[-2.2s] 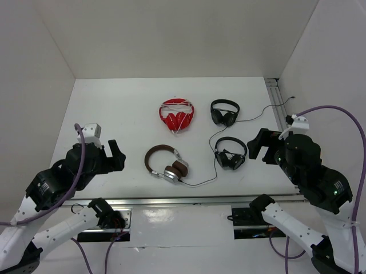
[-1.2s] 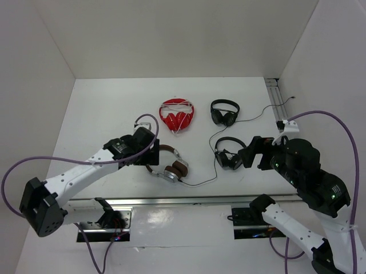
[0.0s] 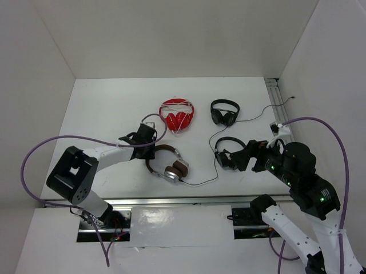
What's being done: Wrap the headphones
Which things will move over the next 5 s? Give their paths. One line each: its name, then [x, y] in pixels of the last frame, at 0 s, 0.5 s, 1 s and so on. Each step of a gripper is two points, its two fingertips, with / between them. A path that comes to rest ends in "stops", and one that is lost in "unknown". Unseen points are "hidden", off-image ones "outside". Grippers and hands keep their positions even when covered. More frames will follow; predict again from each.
brown and silver headphones: [167, 163] [168, 164] [166, 143] [146, 126] [130, 111] [128, 111] [124, 113] [131, 122] [144, 135] [161, 154] [162, 167]
robot's left gripper: [147, 156]/[153, 156] [150, 159]/[150, 159] [138, 139]/[138, 139] [100, 108]/[100, 108] [99, 109]/[99, 109] [95, 108]/[95, 108] [92, 111]/[92, 111] [98, 121]/[98, 121] [114, 125]/[114, 125] [140, 137]/[140, 137] [144, 146]/[144, 146]
robot's right gripper: [231, 153]/[249, 151] [230, 154]/[248, 151] [225, 157]/[240, 148] [204, 151]/[215, 139] [186, 157]/[194, 144] [180, 152]/[188, 143] [185, 149]/[185, 149] [185, 150]/[185, 150] [186, 150]/[186, 150] [176, 141]/[176, 141] [179, 139]/[179, 139]

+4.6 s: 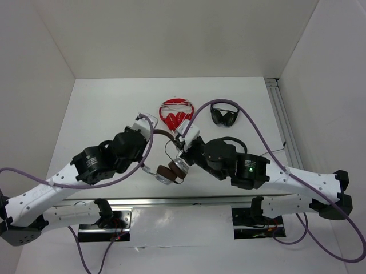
brown and silver headphones: [164, 157] [162, 170] [158, 171] [157, 171] [152, 159] [136, 135] [129, 116] [136, 109] [143, 104] [140, 114] [147, 118]
robot's left gripper: [142, 139]/[142, 139] [145, 147]/[145, 147] [146, 149]/[146, 149] [139, 148]/[139, 148] [133, 137]/[133, 137] [109, 125]/[109, 125] [104, 119]/[104, 119] [109, 109]/[109, 109] [117, 112]/[117, 112] [112, 123]/[112, 123] [125, 125]/[125, 125]
robot's right gripper: [175, 141]/[175, 141] [180, 138]/[180, 138] [180, 142]/[180, 142] [173, 151]/[174, 149] [171, 150]/[177, 141] [167, 149]/[169, 146] [165, 153]/[165, 153] [154, 172]/[154, 172] [150, 175]/[150, 175] [143, 182]/[143, 182] [137, 176]/[137, 176]

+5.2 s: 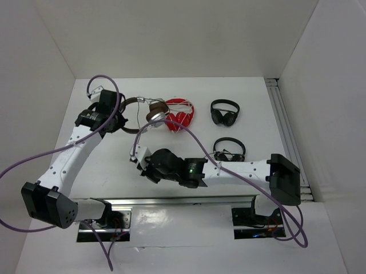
brown and silver headphones: [143, 115] [142, 117] [148, 123] [153, 137] [153, 145] [165, 141] [158, 152] [160, 147] [170, 138] [168, 119] [156, 111]
robot's left gripper: [120, 123]/[120, 123] [115, 122]/[115, 122] [120, 130]/[120, 130] [127, 133]/[127, 133] [129, 140]/[129, 140] [138, 138]/[138, 138] [134, 143]/[134, 143] [135, 138]/[135, 138] [144, 127]/[144, 127] [141, 114]/[141, 114] [128, 113]/[128, 113]
robot's right gripper: [142, 171]/[142, 171] [141, 178]/[141, 178] [133, 165]/[133, 165] [152, 151]/[152, 151] [170, 134]/[170, 134] [182, 118]/[182, 118] [191, 101]/[191, 101] [186, 112]/[186, 112] [170, 132]/[172, 130] [166, 142]/[167, 142] [163, 160]/[163, 160]

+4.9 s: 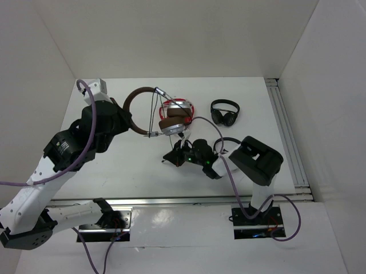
brown and silver headphones: [157, 112] [149, 103] [149, 125] [159, 150] [164, 159] [163, 160] [163, 158] [169, 162] [180, 165] [179, 159] [179, 157]
robot's left gripper: [130, 113]/[130, 113] [122, 109]/[122, 109] [124, 128]/[124, 128] [137, 143]/[137, 143] [149, 153]/[149, 153] [144, 147]/[144, 147] [143, 140]/[143, 140] [155, 144]/[155, 144] [172, 145]/[172, 145] [175, 141]/[175, 141] [172, 141]/[172, 141]
robot's right gripper: [163, 156]/[163, 156] [148, 177]/[148, 177] [142, 166]/[142, 166] [167, 151]/[167, 151] [184, 141]/[184, 141] [182, 137]/[185, 133] [189, 133]/[194, 128] [217, 113]/[230, 111] [213, 115]/[226, 113] [208, 118]/[220, 115] [205, 120]/[218, 117]

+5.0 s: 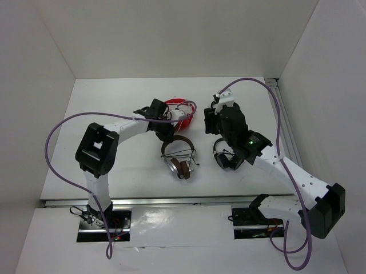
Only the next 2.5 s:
robot's left gripper: [172, 141]/[172, 141] [171, 140]/[173, 143] [169, 134]/[178, 143] [159, 110]/[174, 121] [85, 136]/[107, 136] [87, 161]/[107, 161]
robot's right gripper: [205, 120]/[218, 117] [203, 122]/[216, 119] [202, 123]/[215, 119] [200, 125]/[219, 119] [229, 119]/[252, 119] [252, 139]/[275, 140]

